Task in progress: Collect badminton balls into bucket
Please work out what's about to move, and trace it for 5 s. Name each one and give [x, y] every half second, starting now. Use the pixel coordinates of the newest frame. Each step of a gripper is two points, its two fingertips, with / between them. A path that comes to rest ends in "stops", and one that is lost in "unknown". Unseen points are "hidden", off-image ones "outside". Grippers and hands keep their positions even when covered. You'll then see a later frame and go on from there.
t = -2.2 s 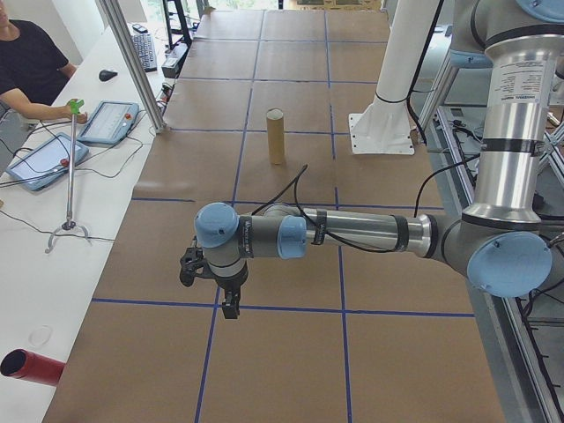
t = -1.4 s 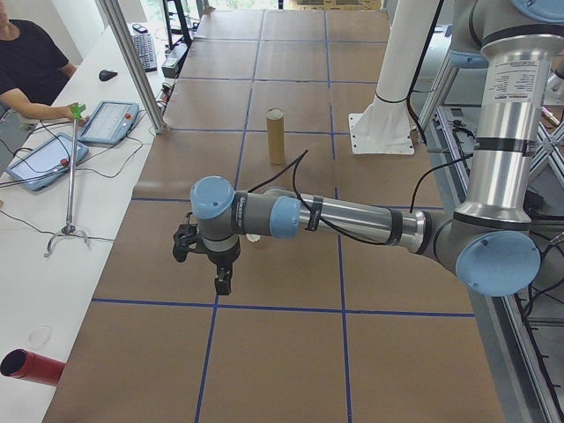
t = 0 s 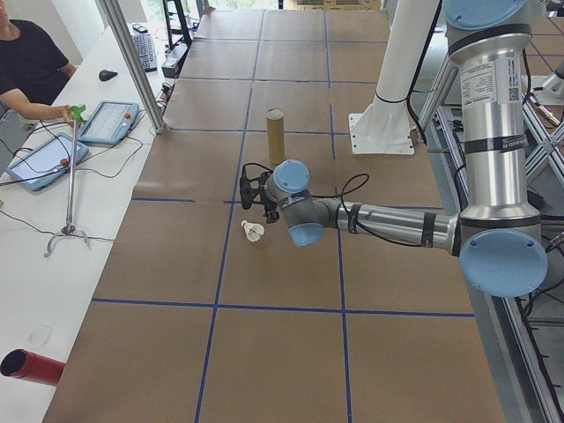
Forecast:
black two-finger gripper: [269, 223]/[275, 217] [270, 228]/[276, 219] [265, 232]/[270, 223] [260, 237]/[264, 226] [255, 240]/[258, 229] [254, 239]/[257, 231] [253, 238]/[256, 233] [252, 224]/[254, 220] [250, 209]/[253, 205] [249, 194]/[251, 190] [251, 169]/[254, 166]

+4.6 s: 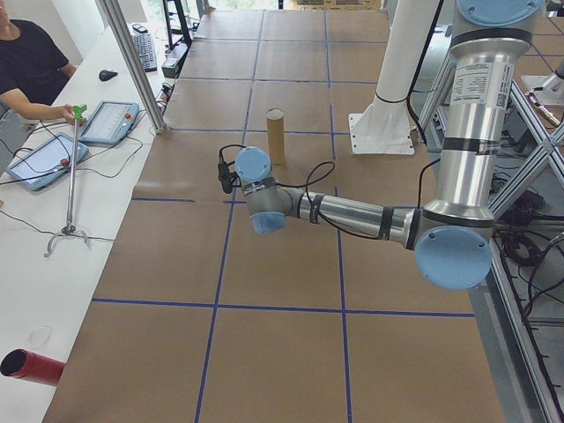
white badminton shuttlecock: hidden hidden hidden hidden hidden [231, 91] [241, 88] [254, 85] [266, 83] [272, 86] [278, 90]
black two-finger gripper: [248, 191]/[251, 188] [252, 165]/[255, 162] [255, 139]/[258, 136] [258, 112]/[262, 111] [245, 102]/[249, 100] [231, 93]/[235, 91] [239, 87]/[242, 85] [254, 83]/[257, 81] [268, 80]/[270, 78] [274, 84]/[277, 82] [280, 88]/[283, 86]

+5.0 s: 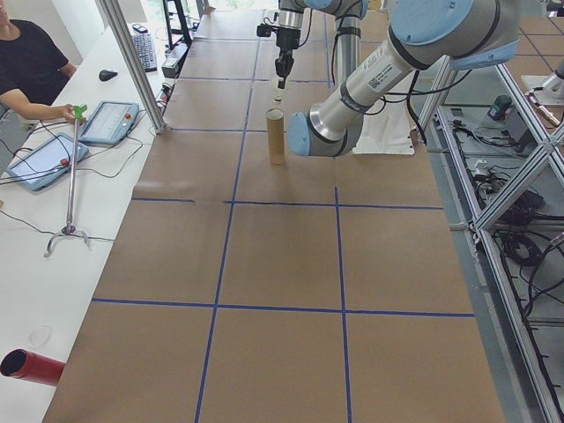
white badminton shuttlecock: [278, 90] [273, 93] [273, 96] [273, 98] [274, 105] [275, 115] stops
black two-finger gripper: [280, 88]/[283, 86] [275, 91]/[277, 90] [274, 94]/[277, 92] [274, 96]/[277, 95] [273, 97]/[279, 95] [269, 95]/[279, 90] [255, 95]/[267, 87] [222, 122]/[237, 109] [207, 164]/[222, 151] [211, 224]/[222, 213] [214, 283]/[221, 276]

